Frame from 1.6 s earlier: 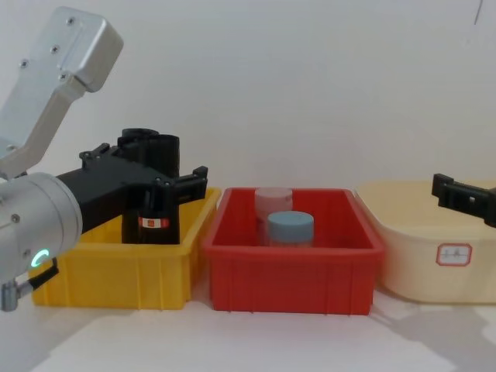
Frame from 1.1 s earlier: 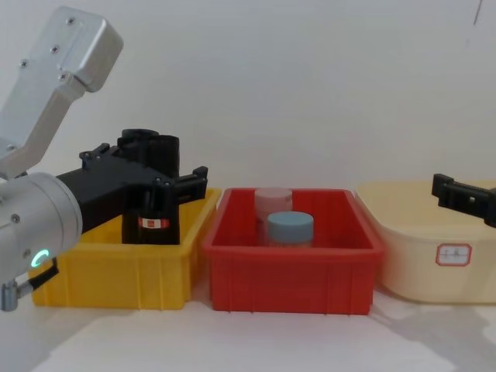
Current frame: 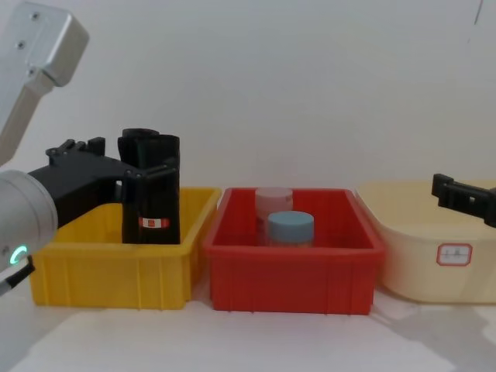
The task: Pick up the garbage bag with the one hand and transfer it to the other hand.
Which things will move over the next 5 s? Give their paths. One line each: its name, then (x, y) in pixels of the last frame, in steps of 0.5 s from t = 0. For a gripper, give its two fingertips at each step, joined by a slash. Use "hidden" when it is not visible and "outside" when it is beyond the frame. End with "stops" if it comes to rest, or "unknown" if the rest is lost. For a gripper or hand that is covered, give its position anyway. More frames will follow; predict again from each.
black garbage bag roll: (158, 205) (158, 205) (158, 205) (158, 205) (159, 204) (161, 194) (172, 151) (217, 97) (286, 83) (336, 92) (360, 104)
robot's left gripper: (108, 143)/(176, 164) (103, 146)/(169, 163) (115, 147)/(177, 161) (125, 147)/(185, 158) (144, 153)/(191, 161) (161, 149)/(189, 155) (175, 97)/(204, 105) (230, 39)/(258, 50) (309, 23)/(337, 32) (349, 35)/(377, 40) (368, 47)/(397, 49)

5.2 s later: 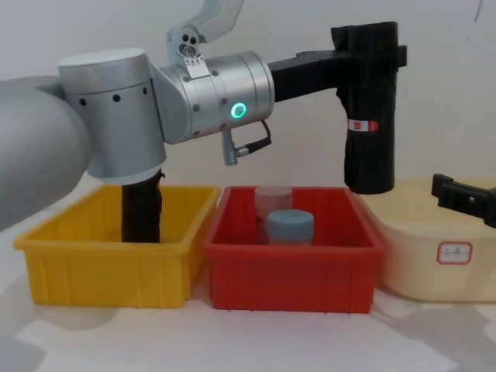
black garbage bag roll: (370, 108) (386, 111) (391, 112) (393, 112) (393, 112) (393, 112) (393, 112) (394, 112) (394, 111) (398, 108) (414, 107)
robot's left gripper: (378, 50)/(407, 51) (394, 52)/(424, 54) (399, 53)/(429, 54) (401, 53)/(431, 54) (401, 53)/(431, 54) (401, 53)/(431, 54) (401, 53)/(431, 54) (401, 53)/(431, 54) (401, 53)/(431, 54) (394, 53)/(441, 54) (387, 53)/(447, 55)
robot's right gripper: (434, 177)/outside (434, 177)/outside (421, 167)/(492, 153) (388, 163)/(457, 142) (368, 165)/(434, 145) (369, 150)/(433, 134) (359, 151)/(421, 137) (354, 157)/(409, 145) (368, 154)/(401, 146) (367, 150)/(401, 143) (385, 148)/(418, 143)

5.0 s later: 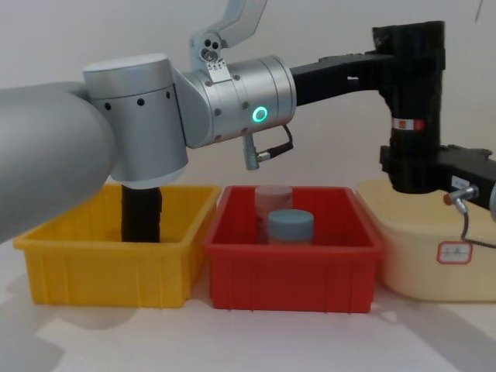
black garbage bag roll: (414, 107) (454, 104) hidden hidden hidden hidden hidden hidden hidden hidden hidden
robot's left gripper: (387, 53)/(447, 55) (387, 53)/(447, 55) (387, 53)/(447, 55) (387, 53)/(447, 55) (384, 53)/(443, 54) (331, 34)/(393, 37) (243, 6)/(311, 9) (169, 6)/(241, 8) (144, 5)/(218, 8) (137, 5)/(212, 8) (135, 5)/(210, 8)
robot's right gripper: (385, 148)/(418, 143) (428, 140)/(461, 137) (491, 134)/outside outside (486, 111)/outside (468, 83)/outside (438, 99)/outside (379, 147)/(438, 133) (321, 183)/(380, 167) (283, 195)/(342, 178) (264, 209)/(323, 191)

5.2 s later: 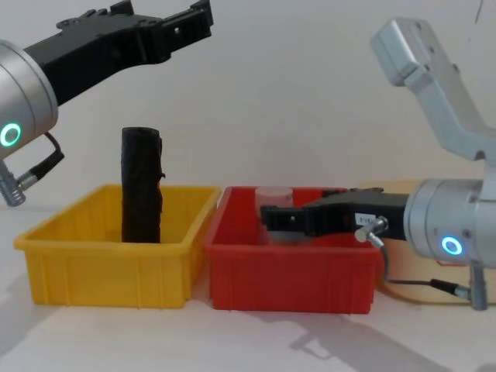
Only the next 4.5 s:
toothpick jar with blue lid: (291, 251) (291, 251) (291, 251) (292, 251) (294, 247) (299, 217) (335, 158) (399, 143) (432, 233) (434, 235)
robot's right gripper: (262, 210)/(319, 193) (259, 209)/(315, 194) (260, 210)/(316, 195) (262, 216)/(314, 199) (269, 216)/(305, 203) (274, 186)/(311, 177) (316, 103)/(353, 102) (391, 91)/(429, 91) (434, 135)/(489, 129) (450, 125)/outside

